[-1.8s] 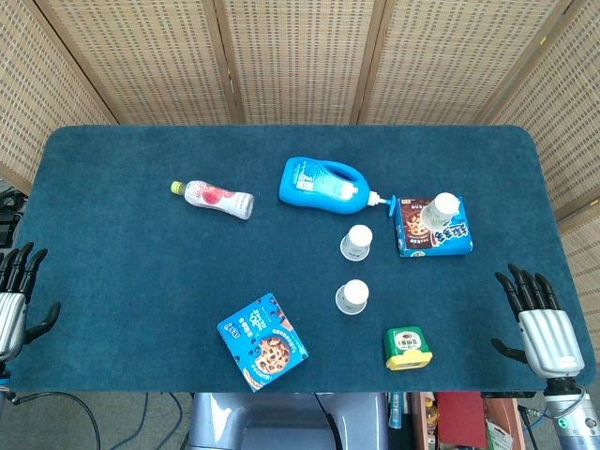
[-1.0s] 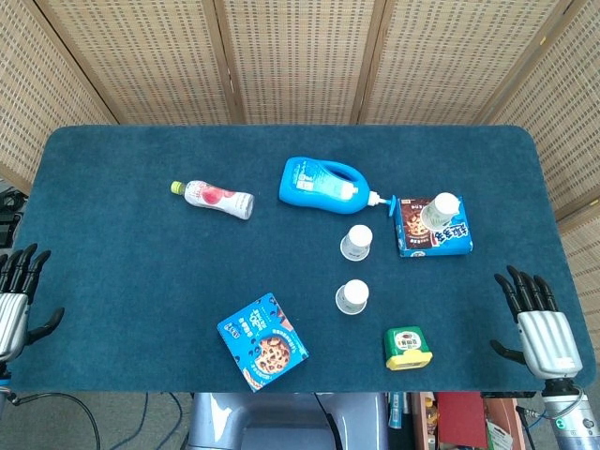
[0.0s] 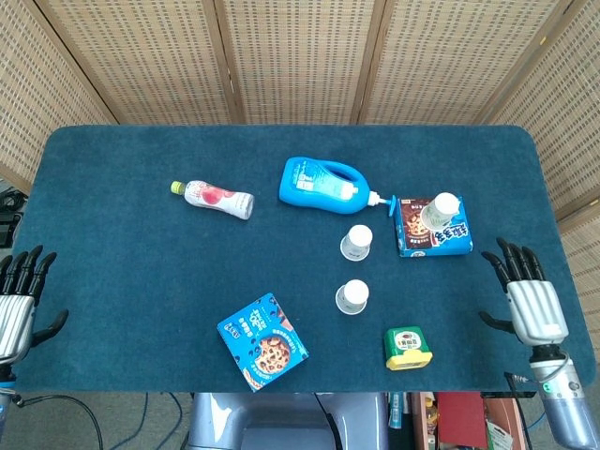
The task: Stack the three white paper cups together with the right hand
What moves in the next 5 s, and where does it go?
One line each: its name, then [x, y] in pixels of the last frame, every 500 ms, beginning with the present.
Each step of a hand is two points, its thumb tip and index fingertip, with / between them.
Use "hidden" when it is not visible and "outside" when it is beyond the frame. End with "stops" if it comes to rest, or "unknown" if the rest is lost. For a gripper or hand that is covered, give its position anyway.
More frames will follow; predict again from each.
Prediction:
white paper cup: [440, 212] [440, 212] [440, 212] [440, 212] [440, 210] [441, 211] [438, 213] [427, 209] [406, 213] [375, 229] [363, 233]
left robot hand: [66, 312]/[54, 254] [66, 309]/[54, 251] [67, 308]/[57, 251] [72, 310]/[63, 253] [74, 311]/[66, 254] [77, 312]/[69, 255] [79, 313]/[72, 256] [79, 313]/[72, 255] [80, 314]/[73, 256] [82, 313]/[75, 256] [85, 315]/[81, 258]
right robot hand: [481, 314]/[483, 253] [452, 264]/[446, 208] [444, 238]/[440, 186] [452, 235]/[446, 188] [450, 227]/[443, 182] [450, 223]/[443, 183] [448, 223]/[443, 188] [439, 220]/[432, 184] [421, 226]/[412, 188] [391, 242]/[379, 202] [379, 246]/[367, 207]

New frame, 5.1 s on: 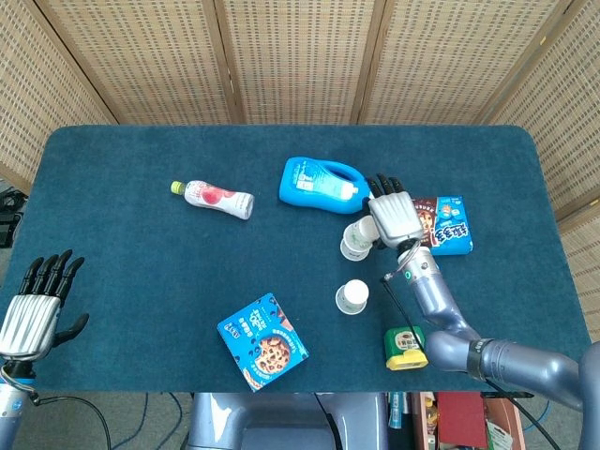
white paper cup: [352, 297] [352, 297] [352, 297] [352, 297] [352, 297] [352, 297] [352, 297] [352, 295] [355, 281] [362, 258] [361, 247]
right robot hand: [378, 247]/[366, 207] [379, 253]/[356, 193] [379, 270]/[360, 220] [374, 291]/[358, 248] [364, 310]/[347, 268] [361, 313]/[345, 273] [364, 313]/[350, 274] [363, 310]/[350, 272] [367, 295]/[353, 258] [372, 274]/[360, 236] [369, 263]/[358, 226]

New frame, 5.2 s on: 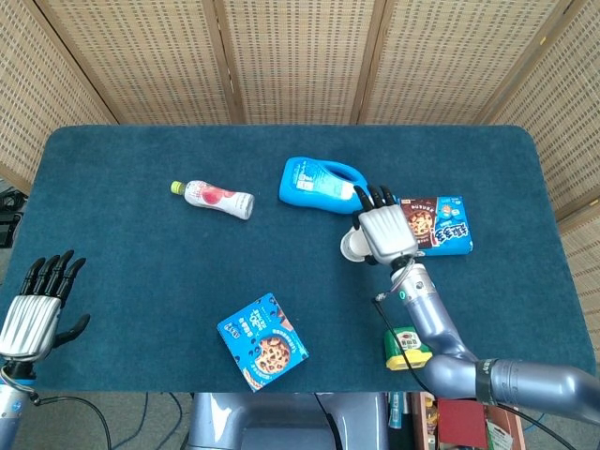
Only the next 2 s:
right robot hand: [367, 260]/[356, 222] [371, 249]/[359, 212] [374, 252]/[361, 205] [393, 267]/[377, 210] [433, 316]/[417, 253]

